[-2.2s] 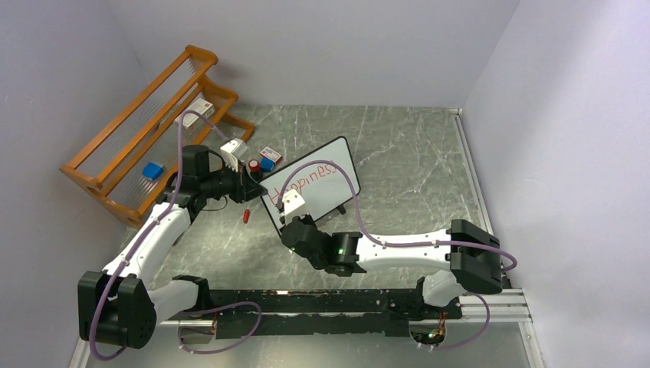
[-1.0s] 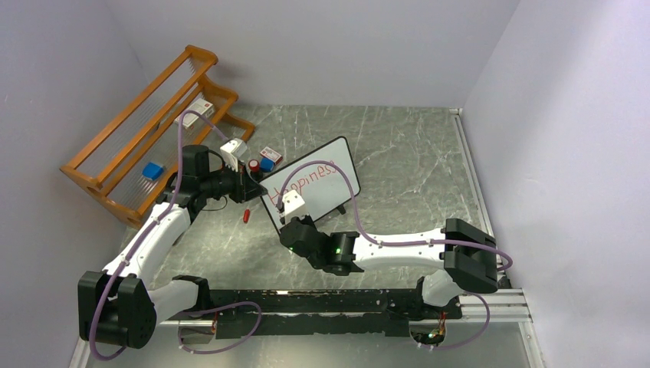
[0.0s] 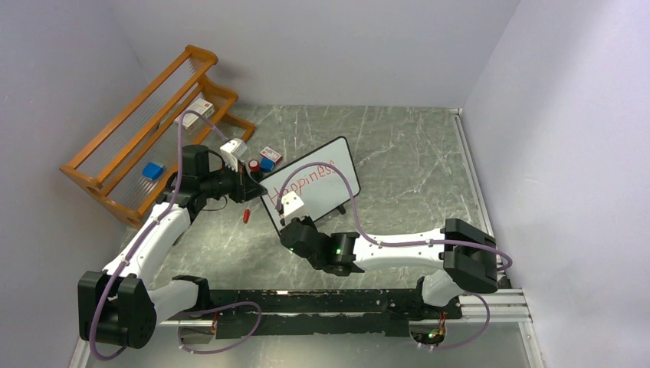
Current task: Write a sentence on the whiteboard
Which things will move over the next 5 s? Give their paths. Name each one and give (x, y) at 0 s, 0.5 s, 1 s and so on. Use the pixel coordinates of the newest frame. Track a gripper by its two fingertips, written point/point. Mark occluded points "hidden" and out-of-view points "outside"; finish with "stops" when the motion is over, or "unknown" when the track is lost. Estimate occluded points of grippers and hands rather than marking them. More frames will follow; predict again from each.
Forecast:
red marker pen: (285, 219) (287, 216) (291, 214) (294, 216) (300, 213) (311, 206) stops
robot's right gripper: (291, 225)/(293, 224) (291, 222)/(293, 220) (292, 220)/(294, 219) (295, 223)/(297, 222) (300, 223)/(302, 222) (312, 212)/(314, 211) stops

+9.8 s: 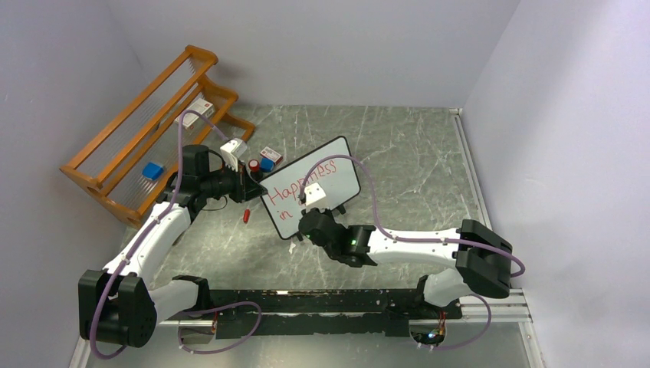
red marker pen: (307, 211) (310, 209) (316, 204) stops
robot's right gripper: (311, 221)/(313, 220) (309, 219)/(311, 218) (312, 210)/(315, 209) (313, 207)/(315, 206) (313, 205)/(315, 204) (312, 204)/(314, 203) (316, 206)/(318, 206) stops

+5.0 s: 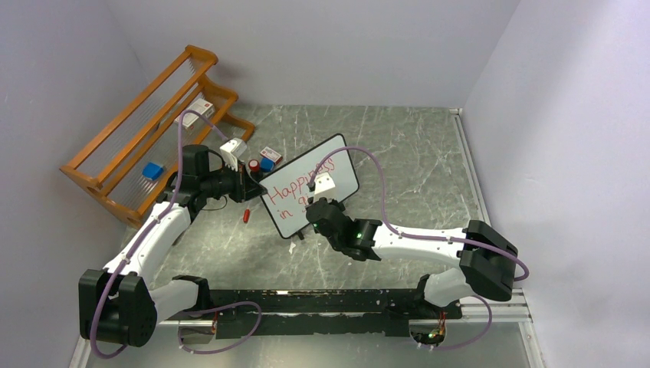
red marker pen: (315, 200) (317, 199) (320, 195) (318, 195) (318, 195) (319, 198) (319, 196) (321, 193) (325, 190) stops
robot's right gripper: (314, 209)/(316, 208) (315, 208)/(317, 208) (318, 203)/(320, 203) (316, 203)/(319, 202) (316, 203)/(319, 202) (320, 207)/(322, 206) (320, 205)/(322, 205) (320, 202)/(322, 201) (323, 195)/(326, 194) stops

